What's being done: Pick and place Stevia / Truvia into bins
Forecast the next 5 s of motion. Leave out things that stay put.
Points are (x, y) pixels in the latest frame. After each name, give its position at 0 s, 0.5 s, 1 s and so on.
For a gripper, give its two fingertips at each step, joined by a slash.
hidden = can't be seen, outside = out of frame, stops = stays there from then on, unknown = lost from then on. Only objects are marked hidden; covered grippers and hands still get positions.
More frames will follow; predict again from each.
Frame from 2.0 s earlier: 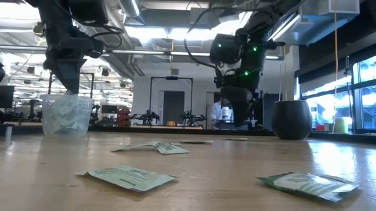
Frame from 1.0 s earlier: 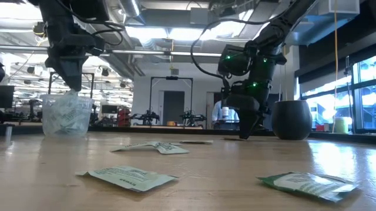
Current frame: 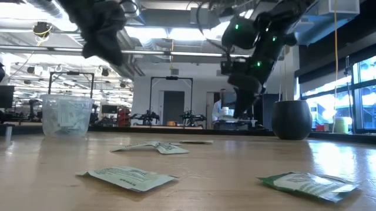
pale green sweetener packet: (228, 119) (203, 77) (195, 62) (193, 60) (192, 57) (187, 57) (161, 63) (104, 75) (77, 79) (71, 89) (69, 105)
robot's left gripper: (120, 66)/(122, 63) (153, 60)/(156, 52) (175, 62)/(178, 53) (180, 55)/(183, 45) (182, 51)/(183, 46) (182, 48)/(182, 48) (159, 58)/(160, 58) (98, 67)/(98, 67) (73, 72)/(73, 72) (71, 80)/(71, 80) (69, 89)/(70, 89)
robot's right gripper: (234, 117)/(234, 117) (209, 78)/(209, 78) (204, 68)/(204, 68) (201, 63)/(201, 63) (200, 60)/(200, 60) (198, 58)/(199, 58) (202, 64)/(205, 65) (211, 74)/(213, 74) (210, 75)/(213, 75) (208, 75)/(211, 76) (208, 99)/(210, 97)

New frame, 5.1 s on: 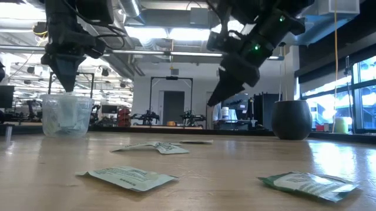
pale green sweetener packet: (196, 142) (196, 142) (197, 138) (199, 134) (199, 117) (185, 77) (180, 66) (176, 60) (174, 58) (149, 61) (107, 65)
robot's left gripper: (69, 91)/(70, 91) (76, 84)/(78, 83) (81, 79)/(83, 78) (82, 79)/(83, 78) (104, 72)/(105, 70) (146, 50)/(142, 45) (168, 58)/(163, 54) (174, 55)/(169, 49) (170, 52)/(169, 51) (157, 55)/(157, 55) (107, 61)/(107, 61)
robot's right gripper: (208, 104)/(210, 102) (207, 126)/(207, 123) (207, 144)/(208, 142) (209, 144)/(209, 144) (204, 125)/(204, 125) (189, 83)/(189, 83) (186, 77)/(186, 77) (180, 68)/(180, 68) (180, 69)/(180, 69) (181, 70)/(179, 74) (181, 72)/(178, 76)

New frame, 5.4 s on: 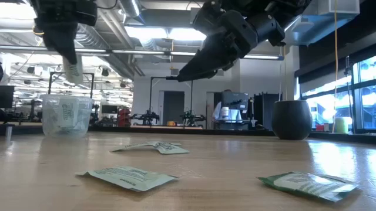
pale green sweetener packet: (73, 69) (74, 75) (68, 86) (67, 102) (67, 112) stops
pale green sweetener packet: (166, 144) (166, 144) (166, 144) (166, 144) (166, 144) (166, 144) (166, 144) (166, 144) (167, 143) (170, 126) (163, 65)
robot's left gripper: (75, 64)/(75, 64) (75, 71)/(75, 71) (71, 77)/(71, 77) (65, 89)/(66, 89) (67, 89)/(68, 89) (87, 74)/(89, 73) (88, 73)/(89, 72) (88, 73)/(90, 72) (90, 72)/(92, 71) (115, 54)/(114, 53) (136, 41)/(131, 41)
robot's right gripper: (181, 74)/(178, 79) (180, 74)/(178, 78) (181, 74)/(178, 79) (181, 74)/(178, 79) (181, 74)/(178, 79) (176, 96)/(173, 99) (173, 129)/(171, 129) (177, 145)/(176, 143) (180, 148)/(180, 148) (179, 124)/(179, 124) (175, 62)/(175, 62)

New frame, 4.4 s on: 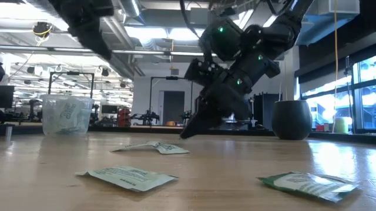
pale green sweetener packet: (171, 139) (164, 72) (156, 37) (152, 29) (151, 24) (152, 29) (151, 36) (134, 56) (82, 77) (68, 87) (71, 96)
robot's left gripper: (109, 60)/(109, 58) (129, 44)/(124, 44) (145, 50)/(139, 51) (148, 41)/(143, 42) (147, 39)/(141, 40) (147, 33)/(144, 34) (147, 32)/(146, 32) (140, 47)/(140, 47) (85, 73)/(85, 73) (69, 80)/(69, 80) (72, 91)/(72, 91)
robot's right gripper: (181, 137)/(181, 137) (176, 75)/(176, 75) (169, 43)/(169, 43) (164, 35)/(164, 35) (162, 30)/(162, 30) (164, 41)/(164, 41) (162, 39)/(162, 39) (170, 55)/(168, 65) (175, 64)/(172, 74) stops

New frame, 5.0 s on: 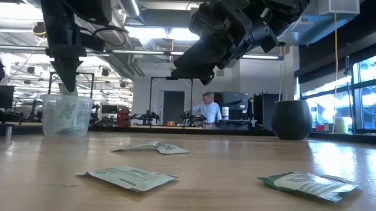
pale green sweetener packet: (71, 96) (73, 102) (72, 106) stops
pale green sweetener packet: (170, 148) (170, 148) (170, 148) (170, 148) (169, 147) (170, 146) (176, 143) (180, 123) (174, 47) (168, 15) (161, 5)
robot's left gripper: (72, 91)/(72, 91) (73, 90)/(73, 91) (89, 75)/(90, 75) (115, 55)/(116, 54) (115, 55)/(115, 53) (115, 55)/(115, 53) (115, 55)/(116, 53) (120, 50)/(119, 48) (152, 47)/(142, 45) (166, 30)/(154, 28) (164, 10)/(149, 6)
robot's right gripper: (175, 65)/(173, 74) (178, 65)/(174, 74) (180, 65)/(173, 68) (170, 98)/(166, 99) (181, 144)/(175, 142) (185, 152)/(179, 148) (189, 155)/(188, 155) (181, 124)/(181, 124) (180, 36)/(180, 36) (175, 10)/(175, 10) (169, 4)/(169, 4)

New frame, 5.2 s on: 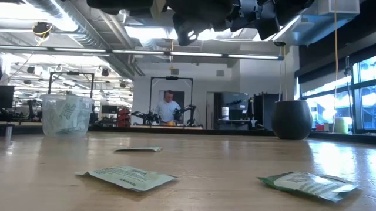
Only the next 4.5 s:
pale green sweetener packet: (159, 2) (160, 2) (147, 21) (109, 57) (84, 81) (67, 101) (65, 110) stops
robot's left gripper: (165, 6)/(151, 2) (159, 5)/(157, 4) (147, 10)/(147, 10) (99, 58)/(99, 58) (70, 82)/(70, 82) (61, 95)/(61, 96) (59, 94)/(59, 95) (115, 47)/(116, 45) (120, 8)/(119, 4) (123, 8)/(120, 3)
robot's right gripper: outside outside (171, 20)/(162, 32) (174, 58)/(167, 66) (174, 62)/(168, 69) (175, 63)/(169, 71) (176, 62)/(169, 69) (173, 79)/(165, 83) (167, 80)/(162, 82) (166, 76)/(160, 78)

